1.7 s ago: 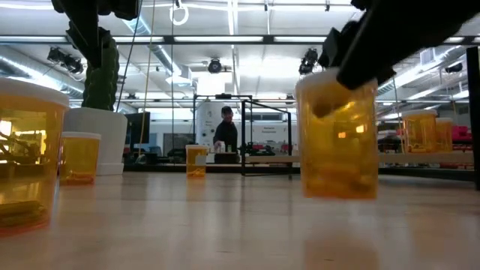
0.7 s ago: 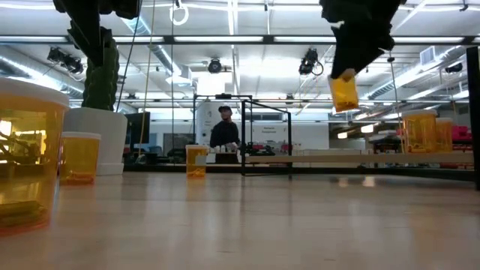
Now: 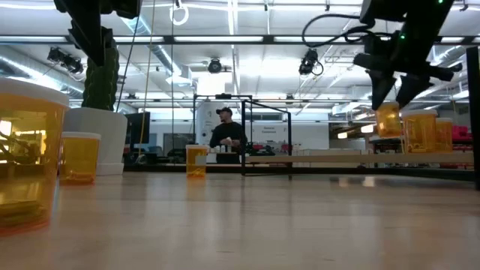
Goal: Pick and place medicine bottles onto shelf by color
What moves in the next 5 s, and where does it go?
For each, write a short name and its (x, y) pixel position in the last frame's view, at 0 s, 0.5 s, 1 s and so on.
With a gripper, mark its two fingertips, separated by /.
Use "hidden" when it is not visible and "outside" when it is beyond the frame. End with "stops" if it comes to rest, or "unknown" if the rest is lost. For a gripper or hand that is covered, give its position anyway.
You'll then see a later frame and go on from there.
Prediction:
amber pill bottle with white cap: (389, 119) (388, 127) (387, 136) stops
robot's left gripper: (101, 66)/(97, 47) (111, 59)/(110, 36) (111, 59)/(110, 36) (111, 58)/(110, 36) (109, 59)/(108, 37) (86, 79)/(77, 59) (87, 115)/(67, 101) (93, 129)/(65, 119) (92, 136)/(68, 133) (85, 158)/(61, 162) (97, 148)/(78, 150)
robot's right gripper: (375, 111)/(394, 113) (376, 124)/(396, 126) (375, 124)/(396, 126) (373, 123)/(394, 126) (368, 103)/(390, 106) (345, 59)/(362, 68) (346, 53)/(361, 63) stops

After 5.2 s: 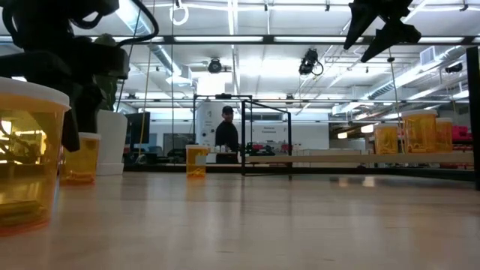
amber pill bottle with white cap: (79, 158) (85, 151) (135, 111) (228, 69) (274, 86) (289, 120) (288, 152) (290, 161) stops
robot's left gripper: (94, 149)/(76, 151) (91, 144)/(80, 142) (143, 99)/(138, 90) (235, 62)/(240, 54) (287, 77)/(296, 72) (282, 114)/(290, 110) (284, 149)/(292, 148) (287, 150)/(297, 149) (265, 108)/(276, 97) (216, 73)/(216, 57) (166, 84)/(167, 68)
robot's right gripper: (346, 50)/(362, 62) (346, 50)/(362, 62) (346, 50)/(362, 62) (362, 52)/(377, 65) (375, 41)/(391, 58) (384, 37)/(399, 55) (386, 36)/(400, 54) (387, 35)/(401, 54) (381, 31)/(393, 52) (330, 51)/(343, 68) (288, 56)/(303, 75)

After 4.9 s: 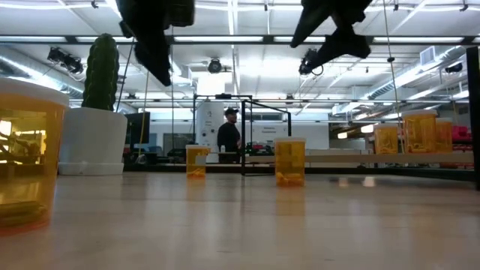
amber pill bottle with white cap: (289, 161) (289, 161) (289, 161) (289, 161) (289, 161) (289, 161) (289, 161) (290, 161) (294, 153) (304, 134) (327, 124)
robot's left gripper: (168, 86)/(167, 70) (137, 107)/(139, 93) (137, 105)/(138, 92) (137, 105)/(141, 92) (139, 105)/(144, 91) (139, 105)/(145, 91) (139, 105)/(144, 91) (138, 105)/(143, 91) stops
robot's right gripper: (293, 49)/(309, 70) (272, 76)/(286, 94) (274, 109)/(285, 122) (277, 116)/(289, 131) (278, 127)/(291, 138) (276, 131)/(290, 141) (274, 141)/(290, 150) (277, 143)/(293, 151) (285, 149)/(297, 154) (290, 136)/(302, 140) (321, 102)/(338, 107)

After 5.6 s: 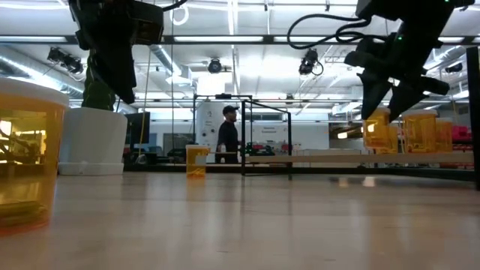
amber pill bottle with white cap: (377, 128) (371, 129) (368, 131) (367, 132) stops
robot's left gripper: (131, 104)/(133, 89) (131, 104)/(133, 89) (130, 104)/(133, 89) (131, 104)/(133, 89) (126, 104)/(129, 88) (116, 97)/(120, 75) (119, 21)/outside outside outside outside (71, 33)/outside
robot's right gripper: (364, 120)/(383, 125) (357, 121)/(375, 126) (356, 122)/(374, 127) (354, 122)/(376, 127) (345, 105)/(371, 113) (343, 63)/(367, 76) (344, 29)/(363, 55) outside/(385, 17) outside outside outside

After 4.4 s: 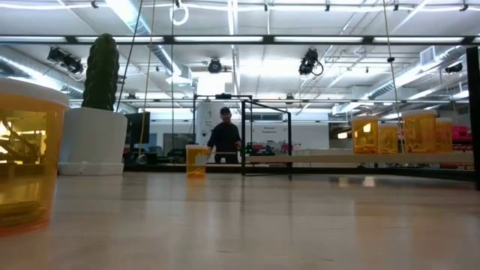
amber pill bottle with white cap: (19, 156) (19, 156) (19, 156) (19, 156) (19, 156) (19, 156) (20, 156) (21, 156) (21, 156) (36, 157) (64, 159)
robot's left gripper: outside (64, 24)/outside (75, 61)/outside (93, 89)/outside (85, 92)/outside (86, 93)/outside (90, 127)/outside (93, 148)/outside (86, 148)/outside (98, 149)/outside (147, 150)/(89, 144)

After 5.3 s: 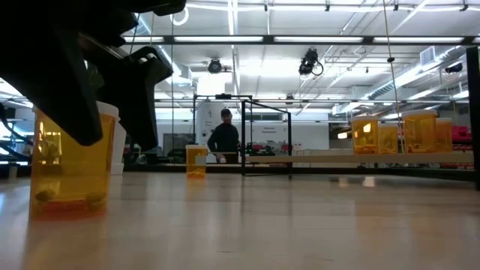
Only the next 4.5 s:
amber pill bottle with white cap: (73, 159) (104, 159) (130, 160) (133, 160) stops
small labelled amber pill bottle: hidden (469, 84) (385, 60) (338, 59) (344, 90) (341, 121) (342, 135) (342, 138) stops
robot's left gripper: (149, 150)/(92, 145) (173, 150)/(135, 149) (219, 150)/(202, 156) (225, 150)/(214, 156) (254, 105)/(252, 102) (276, 47)/(292, 29) (278, 39)/(297, 16) (277, 39)/(296, 16) (260, 51)/(278, 32) (203, 68)/(210, 56)
robot's right gripper: outside outside (335, 30)/(338, 45) (317, 39)/(333, 43) (329, 86)/(345, 89) (328, 116)/(342, 118) (331, 129)/(343, 131) (329, 129)/(341, 130) (327, 129)/(342, 131) (327, 119)/(342, 121)

